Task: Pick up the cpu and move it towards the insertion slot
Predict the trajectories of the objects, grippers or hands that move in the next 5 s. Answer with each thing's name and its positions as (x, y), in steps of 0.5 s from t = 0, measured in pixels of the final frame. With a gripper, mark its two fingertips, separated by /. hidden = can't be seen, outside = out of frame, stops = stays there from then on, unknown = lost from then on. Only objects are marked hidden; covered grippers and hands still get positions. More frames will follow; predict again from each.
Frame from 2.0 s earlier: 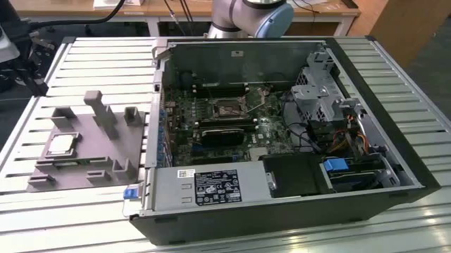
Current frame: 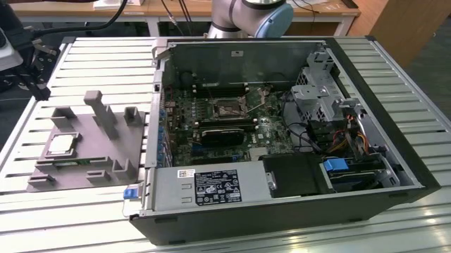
gripper: (46, 97)/(46, 97) (47, 98)/(47, 98) (47, 100)/(47, 100) (48, 101)/(48, 101) (50, 104)/(50, 104) (52, 107)/(52, 107) (55, 109)/(54, 109) (57, 112)/(57, 112) (57, 115)/(57, 115) (55, 118)/(55, 118) (54, 121)/(53, 121)

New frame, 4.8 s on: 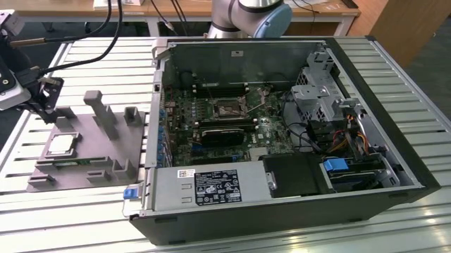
gripper: (54, 119)/(54, 119) (53, 123)/(53, 123) (53, 125)/(53, 125) (54, 128)/(54, 128) (55, 131)/(55, 131) (57, 133)/(56, 133) (58, 136)/(58, 136) (59, 138)/(59, 138) (61, 140)/(60, 140) stops

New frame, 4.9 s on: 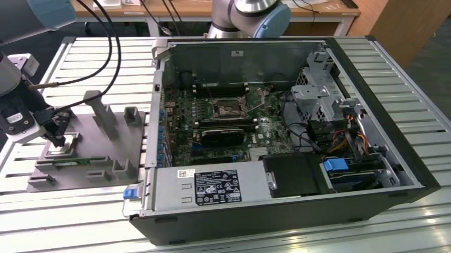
gripper: (63, 143)/(63, 143) (63, 143)/(63, 143) (67, 143)/(58, 144) (73, 142)/(52, 144) (75, 141)/(49, 144) stops

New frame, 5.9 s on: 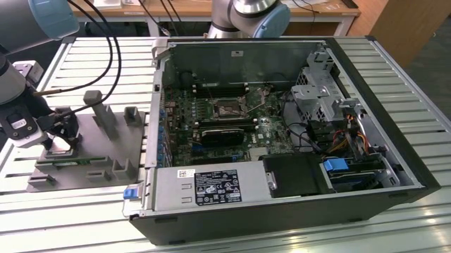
silver square CPU: (61, 144) (59, 142) (57, 140) (55, 138) (53, 136) (50, 132) (45, 128) (41, 124) (37, 120) (31, 114) (26, 109)
gripper: (75, 145)/(54, 147) (74, 145)/(54, 147) (73, 143)/(53, 145) (71, 140)/(50, 142) (68, 137)/(47, 139) (65, 133)/(43, 135) (61, 129)/(39, 131) (58, 125)/(35, 127) (54, 120)/(30, 122) (49, 115)/(25, 117) (45, 110)/(21, 112)

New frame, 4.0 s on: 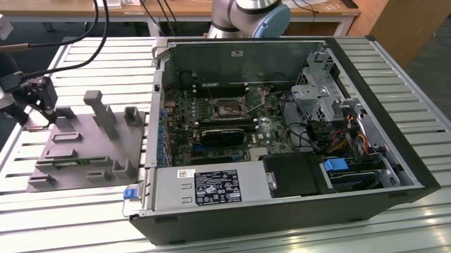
silver square CPU: (37, 120) (31, 114) (26, 109) (21, 103) (15, 97) hidden hidden hidden hidden hidden hidden
gripper: (54, 120)/(30, 122) (49, 115)/(25, 117) (45, 110)/(21, 112) (40, 104)/(15, 106) (34, 97)/(8, 99) (29, 90)/(1, 92) (22, 82)/outside (16, 75)/outside (9, 66)/outside (5, 62)/outside (8, 62)/outside

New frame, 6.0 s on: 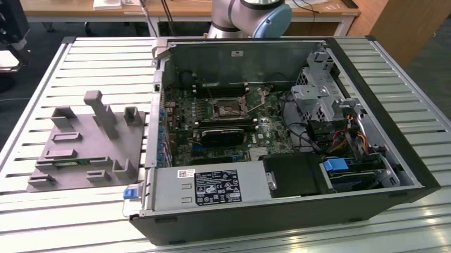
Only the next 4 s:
silver square CPU: (6, 61) (13, 61) (20, 61) (27, 61) (33, 61) (42, 60) (51, 60) (62, 60) (69, 60)
gripper: (26, 61)/outside (35, 61)/(5, 63) (43, 61)/(13, 63) (50, 61)/(20, 63) (56, 61)/(26, 62) (63, 60)/(33, 62) (72, 60)/(43, 62) (83, 60)/(53, 62) (94, 60)/(65, 61)

